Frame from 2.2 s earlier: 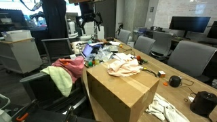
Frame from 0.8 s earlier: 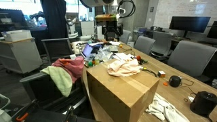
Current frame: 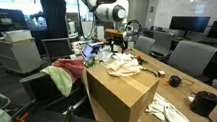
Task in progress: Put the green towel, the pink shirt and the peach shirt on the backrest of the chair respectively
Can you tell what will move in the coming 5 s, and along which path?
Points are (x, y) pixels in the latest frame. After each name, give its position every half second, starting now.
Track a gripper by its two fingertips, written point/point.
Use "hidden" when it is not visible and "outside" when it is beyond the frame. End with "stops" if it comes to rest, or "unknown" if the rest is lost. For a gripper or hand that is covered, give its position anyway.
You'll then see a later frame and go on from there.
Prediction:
peach shirt: (124, 68) (124, 68) (124, 68) (124, 68) (124, 68) (123, 68) (115, 67) (110, 63) (104, 59) (100, 53) (94, 48)
gripper: (122, 54)/(113, 52) (121, 62)/(112, 58) (120, 70)/(111, 65) (119, 71)/(112, 67) (117, 70)/(114, 69) (115, 65)/(114, 65) (110, 57)/(109, 57) (104, 51)/(103, 51) (100, 43)/(99, 43) (96, 33)/(95, 33) (89, 27)/(88, 28)

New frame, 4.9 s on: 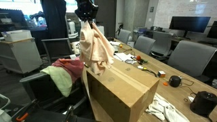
peach shirt: (96, 49) (85, 45) (78, 44) (74, 44) (67, 43) (61, 40) (56, 37) (55, 36) (53, 36) (52, 35) (50, 36)
gripper: (92, 29)/(90, 29) (81, 24)/(79, 24) (74, 23)/(72, 24) (69, 23)/(68, 23) (63, 22)/(62, 22) (57, 19)/(55, 20) (51, 16)/(49, 16) (49, 16)/(47, 17) (48, 16)/(46, 16) (47, 15)/(46, 15) (45, 16)/(43, 16)

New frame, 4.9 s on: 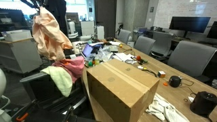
peach shirt: (51, 36) (48, 36) (44, 37) (41, 37) (44, 50) (49, 71) stops
gripper: (45, 15)/(44, 16) (42, 15)/(41, 16) (36, 15)/(34, 15) (34, 16)/(32, 16) (35, 16)/(31, 17) (39, 14)/(24, 17) (47, 10)/(28, 14) (62, 7)/(41, 10) (73, 19)/(53, 21) (81, 39)/(61, 37) (85, 49)/(66, 46)

